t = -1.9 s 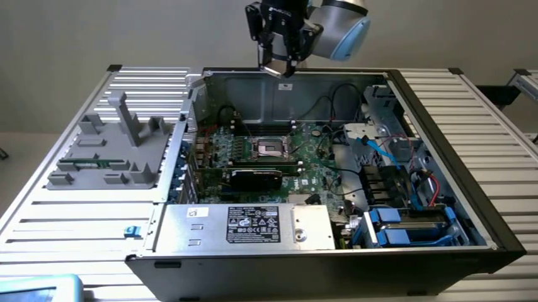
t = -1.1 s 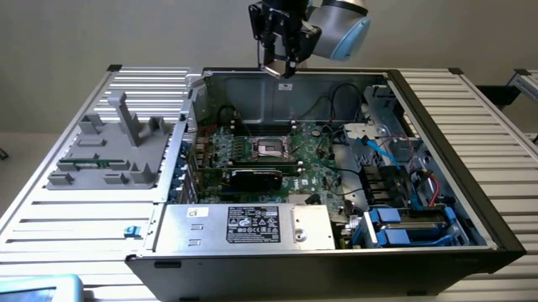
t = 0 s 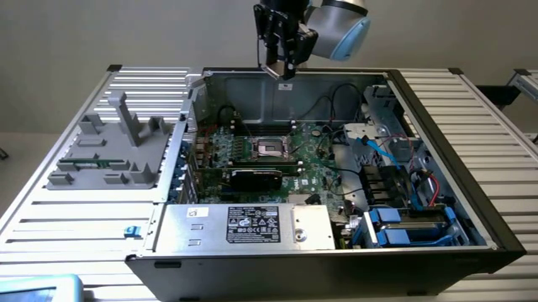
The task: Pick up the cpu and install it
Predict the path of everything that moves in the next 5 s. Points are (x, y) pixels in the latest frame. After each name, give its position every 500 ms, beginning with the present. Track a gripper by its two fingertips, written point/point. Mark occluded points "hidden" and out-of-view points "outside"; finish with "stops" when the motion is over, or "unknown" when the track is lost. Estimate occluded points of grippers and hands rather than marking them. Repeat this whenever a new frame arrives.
gripper: (288, 77)/(273, 65) (288, 78)/(274, 66) (287, 79)/(275, 66) (287, 80)/(276, 67) (287, 81)/(278, 67) (286, 82)/(279, 68) (286, 83)/(280, 68) (286, 83)/(280, 69) (285, 83)/(280, 69) (282, 83)/(276, 69) (277, 85)/(272, 70)

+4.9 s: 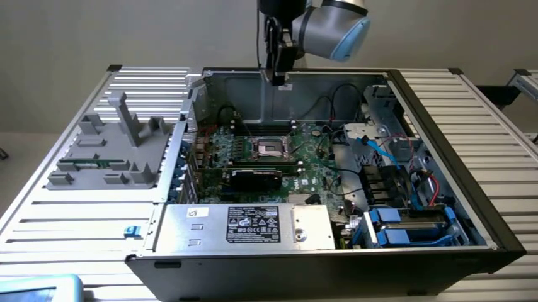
square silver CPU: (275, 78) (275, 81) (275, 83) (276, 85) (277, 88) (276, 92) (276, 96) (275, 99) (273, 101) (272, 103) (272, 109)
gripper: (278, 84)/(272, 70) (277, 87)/(273, 73) (277, 89)/(274, 74) (276, 92)/(274, 77) (276, 95)/(274, 80) (276, 99)/(275, 84) (275, 103)/(275, 88) (275, 106)/(274, 92) (273, 108)/(273, 94) (271, 111)/(271, 96) (271, 116)/(271, 101)

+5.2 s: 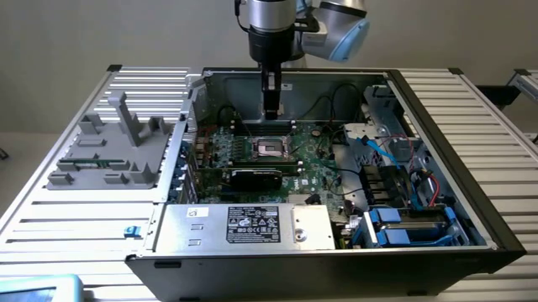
square silver CPU: (272, 111) (272, 116) (272, 121) (272, 125) (272, 127) (271, 127) (271, 128) (271, 130) stops
gripper: (271, 118)/(271, 103) (271, 124)/(271, 109) (271, 130)/(271, 114) (271, 134)/(271, 118) (271, 135)/(271, 119) (272, 135)/(272, 119) (272, 136)/(271, 120) (271, 138)/(271, 122) stops

